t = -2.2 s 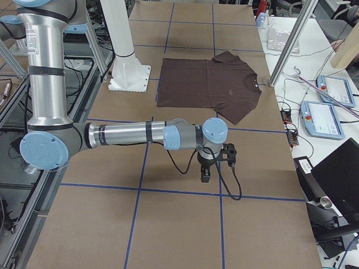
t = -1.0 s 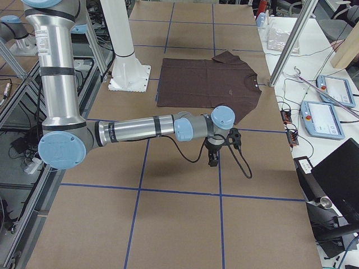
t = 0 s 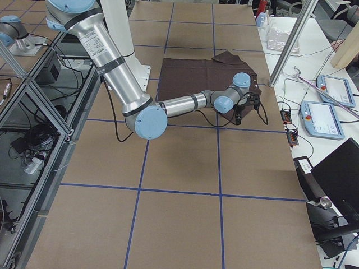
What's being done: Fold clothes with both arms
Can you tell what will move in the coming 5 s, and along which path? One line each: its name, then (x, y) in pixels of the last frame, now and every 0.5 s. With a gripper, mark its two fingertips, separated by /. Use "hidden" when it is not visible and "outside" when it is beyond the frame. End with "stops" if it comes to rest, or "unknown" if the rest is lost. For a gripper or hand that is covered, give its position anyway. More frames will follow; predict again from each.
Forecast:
robot's left gripper: outside outside outside outside outside outside outside outside outside (218, 14)/(217, 18) (222, 34)/(223, 39)
robot's right gripper: (236, 112)/(237, 124) (238, 113)/(237, 124) (237, 116)/(236, 125) (235, 119)/(234, 126) (234, 122)/(234, 123) (235, 108)/(235, 108) (234, 98)/(234, 98) (234, 96)/(234, 96) (234, 93)/(233, 97) (226, 92)/(224, 104) (218, 98)/(216, 110)

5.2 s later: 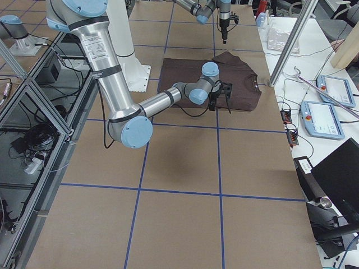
robot's left gripper: (223, 39)/(224, 44) (225, 46)/(226, 51) (225, 49)/(226, 53) (225, 50)/(226, 54) (225, 52)/(226, 54) (228, 53)/(228, 53) (230, 56)/(230, 56) (230, 61)/(230, 61) (230, 63)/(230, 63) (223, 58)/(226, 62) (208, 52)/(210, 55)
robot's right gripper: (216, 98)/(214, 110) (215, 98)/(212, 110) (215, 98)/(212, 110) (215, 98)/(212, 110) (215, 98)/(212, 111) (215, 98)/(212, 110) (215, 98)/(212, 110) (214, 98)/(212, 110) (214, 98)/(212, 110) (211, 91)/(207, 103) (185, 90)/(179, 101)

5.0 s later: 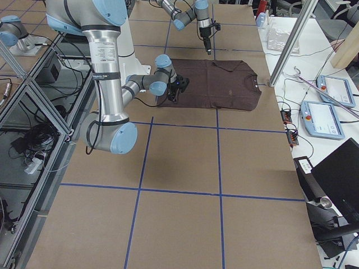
robot's left gripper: (208, 52)/(210, 55) (206, 51)/(208, 54) (205, 51)/(207, 54) (205, 51)/(208, 54) (200, 51)/(202, 54) (179, 56)/(182, 59) (166, 56)/(168, 61) (163, 56)/(166, 61) (163, 57)/(165, 61) (164, 59)/(165, 60) (163, 57)/(164, 57)
robot's right gripper: (183, 90)/(177, 101) (168, 96)/(160, 105) (162, 100)/(155, 107) (159, 104)/(158, 105) (158, 101)/(158, 101) stops

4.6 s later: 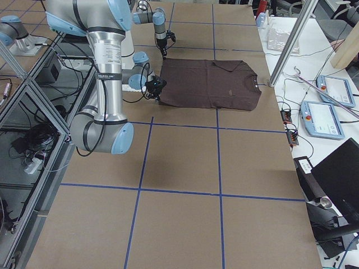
dark brown T-shirt: (208, 85) (207, 83) (206, 83) (206, 84) (207, 85) (212, 84) (217, 84) stops
robot's left gripper: (164, 59)/(164, 59) (163, 56)/(163, 56) (156, 46)/(156, 46) (159, 48)/(160, 48) (181, 50)/(181, 51) (204, 52)/(204, 52) (217, 52)/(217, 52) (223, 55)/(223, 55) (225, 56)/(225, 56) stops
robot's right gripper: (159, 100)/(159, 100) (157, 98)/(157, 98) (148, 95)/(148, 95) (156, 90)/(156, 91) (179, 89)/(179, 90) (210, 97)/(209, 97) (225, 100)/(225, 100) (231, 103)/(231, 103) (233, 104)/(232, 104) stops

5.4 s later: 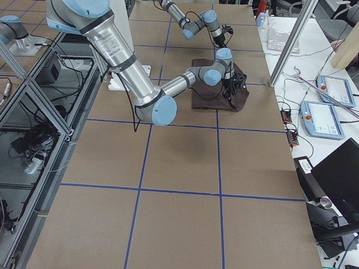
dark brown T-shirt: (219, 85) (219, 85) (219, 85) (218, 85) (218, 85) (215, 86) (193, 91) (176, 95) stops
robot's left gripper: (226, 55)/(227, 57) (223, 54)/(224, 55) (222, 54)/(224, 55) (222, 54)/(224, 55) (222, 54)/(224, 56) (222, 54)/(224, 56) (222, 53)/(223, 55) (218, 53)/(220, 54) (200, 53)/(202, 53) (183, 61)/(186, 62) (179, 64)/(182, 65)
robot's right gripper: (233, 96)/(229, 101) (210, 97)/(204, 103) (199, 100)/(193, 107) (198, 104)/(193, 110) (196, 105)/(195, 107) (189, 102)/(189, 102) (156, 92)/(156, 92) (133, 87)/(131, 90) (152, 80)/(144, 90) (172, 79)/(163, 89) (174, 81)/(165, 91)

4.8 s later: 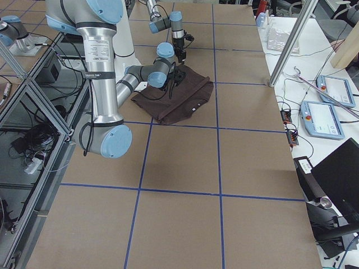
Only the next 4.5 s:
dark brown T-shirt: (176, 95) (176, 95) (180, 93) (188, 91) (195, 88) (199, 87) (201, 87) stops
robot's left gripper: (180, 63)/(183, 64) (178, 65)/(181, 67) (177, 66)/(180, 68) (183, 64)/(183, 64) (207, 62)/(207, 62) (232, 67)/(232, 67) (230, 63)/(232, 64) (225, 60)/(227, 61) stops
robot's right gripper: (173, 80)/(165, 90) (174, 81)/(166, 92) (174, 81)/(166, 91) (174, 81)/(166, 91) (175, 80)/(167, 90) (177, 79)/(169, 90) (180, 79)/(172, 89) (171, 82)/(165, 91) (168, 87)/(165, 95) (166, 94)/(164, 102)

